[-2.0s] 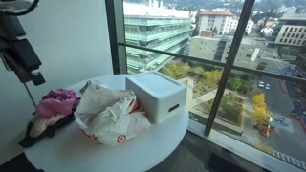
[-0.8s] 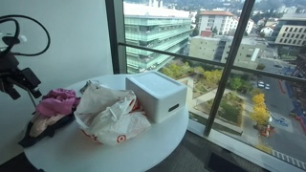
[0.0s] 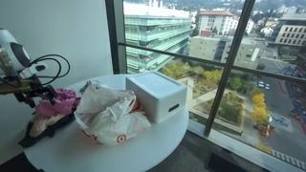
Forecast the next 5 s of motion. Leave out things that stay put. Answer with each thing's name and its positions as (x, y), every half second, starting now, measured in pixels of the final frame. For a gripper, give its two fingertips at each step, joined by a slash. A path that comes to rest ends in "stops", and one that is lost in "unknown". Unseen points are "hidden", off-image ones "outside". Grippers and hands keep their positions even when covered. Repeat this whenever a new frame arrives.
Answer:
pink cloth: (58, 102) (58, 103) (59, 101) (61, 101) (61, 102) (61, 102) (61, 99) (64, 101) stops
gripper: (54, 104)/(35, 107) (56, 106)/(44, 108) (48, 101)/(46, 101) (56, 100)/(47, 103) (60, 99)/(43, 101) (60, 100)/(50, 101) (54, 93)/(52, 94) (61, 76)/(59, 76) (72, 67)/(70, 67) (63, 84)/(58, 85) (61, 93)/(48, 95)

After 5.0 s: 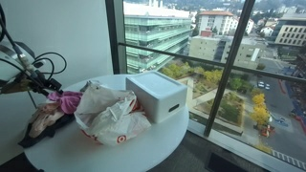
pink cloth: (66, 101) (69, 101) (71, 102) (73, 103) (73, 103) (73, 103) (71, 98) (70, 88) (76, 69) (88, 44) (95, 22)
beige cloth: (46, 118) (46, 118) (47, 117) (47, 117) (48, 117) (47, 117) (47, 115) (49, 108) (61, 91) (81, 68) (84, 47)
gripper: (61, 93)/(48, 95) (65, 98)/(52, 100) (68, 96)/(57, 98) (73, 100)/(64, 101) (73, 101)/(68, 102) (70, 100)/(69, 100) (68, 88)/(67, 88) (67, 73)/(66, 73) (70, 54)/(69, 54) (81, 19)/(80, 19) outside

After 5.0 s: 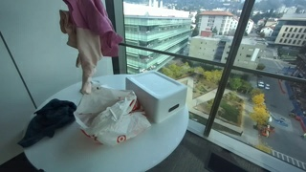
pink cloth: (95, 22) (96, 40) (99, 63) (98, 72) (85, 96) (84, 110) (87, 115) (91, 115) (97, 114) (99, 114) (103, 120)
beige cloth: (84, 47) (88, 68) (90, 92) (88, 99) (73, 119) (72, 131) (75, 134) (78, 133) (83, 132) stops
white and red plastic bag: (110, 116) (110, 116) (110, 116) (111, 117) (110, 119) (110, 122) stops
gripper: outside (87, 13)/(86, 13) (92, 36)/(91, 36) (92, 43)/(92, 44) (80, 71)/(79, 72) (83, 86)/(82, 87) (88, 91)/(87, 93) (93, 90)/(92, 91) (98, 91)/(97, 92) (98, 91)/(98, 92) (104, 104)/(103, 104)

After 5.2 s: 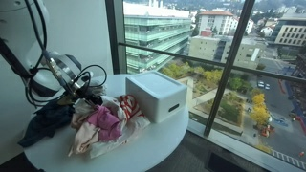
pink cloth: (104, 123) (105, 125) (105, 125) (105, 124) (105, 124) (105, 124) (105, 124) (106, 125) (105, 124) (105, 120) (106, 115)
beige cloth: (85, 132) (85, 133) (85, 133) (85, 133) (85, 133) (85, 133) (85, 134) (85, 136) (84, 135) (85, 128) (90, 120)
gripper: (104, 109)/(103, 109) (105, 118)/(101, 118) (102, 97)/(93, 97) (83, 103)/(69, 106) (72, 125)/(52, 128) (82, 131)/(62, 137) (92, 137)/(73, 143) (93, 140)/(81, 143) (88, 140)/(86, 140) (85, 127)/(83, 128) (97, 111)/(96, 112)

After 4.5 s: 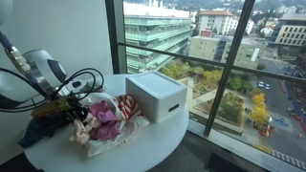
pink cloth: (105, 120) (107, 115) stops
beige cloth: (85, 128) (90, 119) (92, 120) (94, 121) (94, 118) stops
gripper: (86, 126)/(84, 126) (98, 111)/(97, 111) (103, 116)/(101, 116) (104, 119)/(101, 120) (101, 108)/(92, 110) (81, 116)/(68, 117) (63, 122)/(46, 124) (65, 126)/(47, 127) (77, 130)/(61, 131) (84, 127)/(69, 128) (88, 127)/(77, 128)

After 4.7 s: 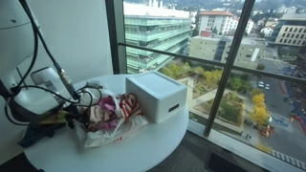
gripper: (87, 127)/(73, 128) (87, 127)/(79, 127) (87, 127)/(86, 127) (87, 124)/(86, 124) (84, 108)/(83, 108) (69, 107)/(67, 106) (53, 114)/(41, 111) (52, 112)/(34, 111) (62, 112)/(46, 114) (63, 115)/(48, 119) (65, 117)/(55, 120)

